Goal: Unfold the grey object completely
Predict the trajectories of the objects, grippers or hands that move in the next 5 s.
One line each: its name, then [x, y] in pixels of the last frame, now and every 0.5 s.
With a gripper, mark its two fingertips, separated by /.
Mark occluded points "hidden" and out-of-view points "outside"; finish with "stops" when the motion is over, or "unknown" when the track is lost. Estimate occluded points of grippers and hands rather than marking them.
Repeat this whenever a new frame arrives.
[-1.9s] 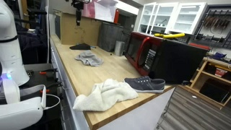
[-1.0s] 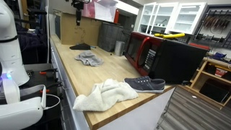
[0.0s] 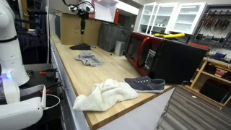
grey cloth: [89, 58] [89, 58] [89, 58] [89, 58] [89, 58] [89, 58] [89, 58] [89, 58] [91, 55] [94, 53] [98, 53]
gripper: [83, 34]/[82, 32] [84, 45]/[84, 43] [83, 51]/[83, 49] [83, 53]/[83, 52] [84, 52]/[84, 52] [83, 52]/[83, 51] [83, 53]/[83, 52] [84, 52]/[84, 52] [90, 44]/[90, 44] [98, 40]/[98, 40] [108, 37]/[108, 37]

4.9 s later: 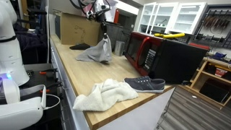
grey cloth: [98, 52] [99, 56] [100, 59] stops
gripper: [106, 38]/[106, 38] [111, 36]/[111, 36] [109, 31]/[107, 31] [103, 33]/[104, 33] [100, 39]/[102, 38] [102, 46]/[104, 46] [104, 56]/[107, 56] [107, 61]/[110, 59] [108, 65]/[112, 63] [108, 70]/[111, 68] [109, 71]/[110, 71]

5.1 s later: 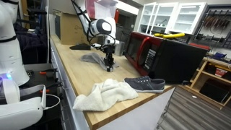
grey cloth: [100, 61] [100, 60] [100, 62] [96, 69] [95, 73] [95, 73] [95, 73] [95, 73] [95, 73] [95, 73] [96, 71]
gripper: [109, 71]/[110, 71] [110, 66]/[110, 66] [104, 57]/[104, 57] [92, 59]/[95, 60] [99, 46]/[105, 49] [103, 46]/[106, 47] [105, 55]/[107, 54] [102, 61]/[104, 59] [101, 66]/[103, 65] [103, 64]/[103, 64] [105, 61]/[105, 61]

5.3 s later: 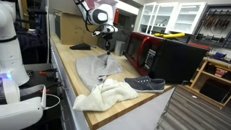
grey cloth: [97, 69] [101, 66] stops
gripper: [109, 54]/[109, 54] [118, 40]/[118, 40] [117, 37]/[118, 35] [106, 34]/[107, 32] [105, 34]/[106, 32] [105, 35]/[106, 32] [98, 42]/[99, 39] [90, 50]/[92, 47] [83, 56]/[86, 52] [82, 62]/[83, 59] [83, 60]/[83, 59]

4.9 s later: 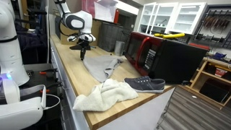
grey cloth: [102, 66] [101, 66] [95, 62] [89, 59] stops
gripper: [83, 61]/[83, 59] [82, 59]/[82, 59] [76, 55]/[76, 54] [70, 45]/[70, 44] [77, 42]/[77, 38] [91, 44]/[92, 39] [100, 48]/[102, 42] [105, 54]/[108, 50] [108, 58]/[112, 54] [109, 62]/[113, 58] [110, 64]/[112, 62]

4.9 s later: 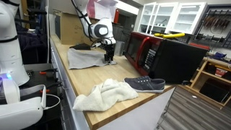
grey cloth: [90, 59] [92, 60] [95, 61] [97, 62] stops
gripper: [110, 64]/[112, 61] [111, 63]/[112, 62] [116, 64]/[116, 63] [123, 57]/[124, 56] [121, 42]/[123, 41] [108, 40]/[112, 37] [105, 41]/[108, 37] [104, 41]/[108, 37] [104, 49]/[107, 45] [107, 53]/[110, 49] [111, 56]/[112, 54]

